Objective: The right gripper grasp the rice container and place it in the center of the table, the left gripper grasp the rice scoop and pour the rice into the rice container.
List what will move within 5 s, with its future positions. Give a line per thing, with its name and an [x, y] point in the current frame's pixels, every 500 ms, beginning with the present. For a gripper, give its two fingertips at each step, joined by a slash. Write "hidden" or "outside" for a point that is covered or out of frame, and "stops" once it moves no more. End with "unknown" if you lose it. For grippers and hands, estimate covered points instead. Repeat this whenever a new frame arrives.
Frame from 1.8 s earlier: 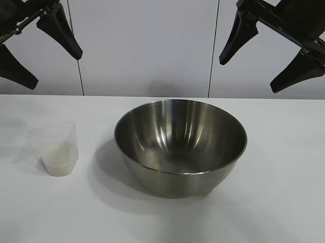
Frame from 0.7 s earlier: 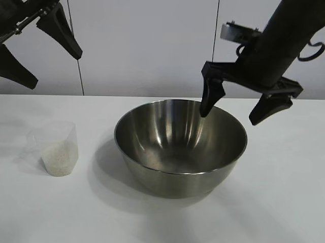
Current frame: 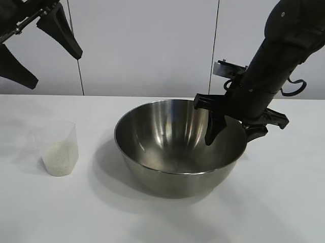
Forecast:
stainless steel bowl: [180, 147] [175, 147] [173, 135] [159, 134] [149, 153] [151, 161] stops
robot's right gripper: [212, 146]/[229, 149] [221, 151]/[222, 151] [219, 144]/[220, 144] [207, 138]/[207, 138] [202, 152]/[203, 152] [200, 160]/[204, 161] [178, 97]/[207, 104] [244, 58]/[273, 60] [314, 43]/outside outside outside

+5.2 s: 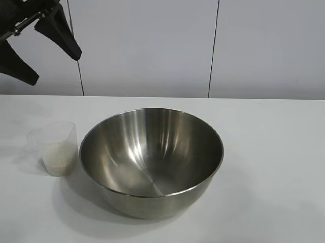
robot's left gripper: [42, 84]/[69, 68] [42, 84]/[69, 69] [46, 31]/[70, 22] [29, 1]/[52, 9] outside outside [22, 4]/[46, 6] outside/[15, 34] outside/[2, 54] outside/[16, 115] outside/[16, 150]

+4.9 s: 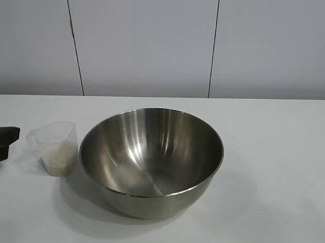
clear plastic measuring cup: [55, 147] [55, 147] [55, 147] [56, 147] [50, 145] [51, 134] [52, 104] [82, 97] [118, 102] [142, 106] [142, 102]
white rice: [60, 159] [60, 159] [60, 159] [60, 159] [53, 157] [54, 145] [55, 115] [83, 107] [117, 110] [144, 126] [148, 162]
robot's left gripper: outside/[15, 143] outside/[18, 164] [12, 158]/[29, 167] [21, 149]/[38, 159] [28, 141]/[38, 146] [42, 142]/[42, 143] [42, 98]/[42, 98] [81, 51]/[81, 52] [137, 66]/[137, 67] [168, 88]/[168, 88] [174, 84]/[174, 85]

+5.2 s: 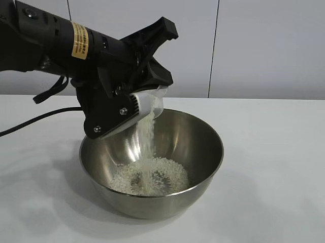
clear plastic measuring cup: [142, 100] [150, 98] [166, 93] [175, 79] [130, 32] [34, 65] [30, 126] [33, 148] [38, 151] [49, 155] [53, 158]
robot's left gripper: [175, 85]/[174, 85] [177, 88]/[176, 88] [183, 81]/[182, 82] [184, 55]/[184, 56] outside [6, 61]/[6, 61] [13, 133]/[14, 133] [16, 152]/[17, 152] [27, 153]/[27, 153] [39, 157]/[39, 157] [39, 157]/[40, 157]

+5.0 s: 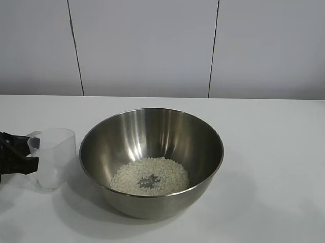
clear plastic measuring cup: [53, 157] [53, 160] [53, 168] stops
robot's left gripper: [39, 157]/[40, 157] [39, 158]/[39, 158] [24, 174]/[39, 179] outside/[18, 214] outside/[8, 169] outside outside outside stops

